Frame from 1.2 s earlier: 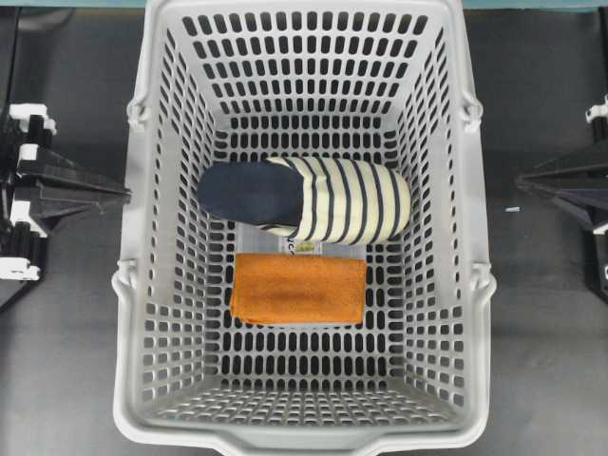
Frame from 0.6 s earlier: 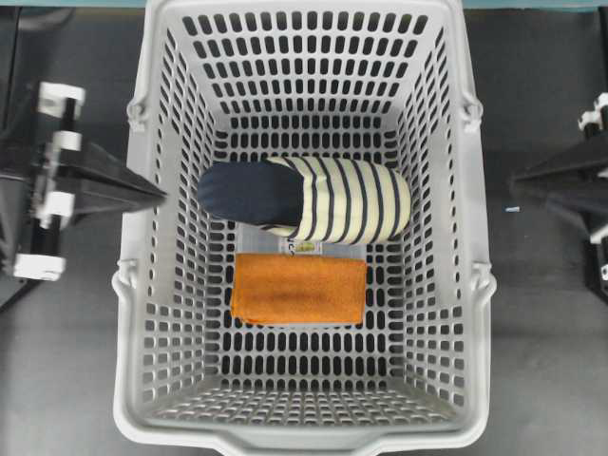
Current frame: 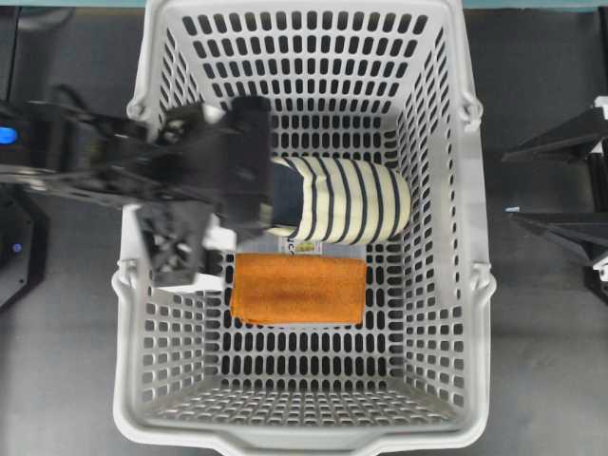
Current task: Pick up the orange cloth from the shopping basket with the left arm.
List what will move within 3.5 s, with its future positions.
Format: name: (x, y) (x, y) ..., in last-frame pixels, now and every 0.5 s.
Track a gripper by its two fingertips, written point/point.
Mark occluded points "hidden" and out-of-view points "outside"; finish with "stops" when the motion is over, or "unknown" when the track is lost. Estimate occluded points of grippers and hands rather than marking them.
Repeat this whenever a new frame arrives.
orange cloth: (298, 289) (298, 289) (298, 289) (300, 273) (301, 257) (303, 241) (282, 235) (262, 231)
robot's left gripper: (278, 203)/(276, 237) (321, 239)/(313, 313) (322, 248)/(315, 315) (311, 261)/(308, 305) (318, 268)/(316, 285) (327, 231)/(326, 253) (309, 222)/(308, 245) (274, 216)/(272, 239)
robot's right gripper: (534, 221)/(526, 140) (537, 219)/(530, 137) (538, 216)/(531, 135) (537, 213)/(532, 132) stops

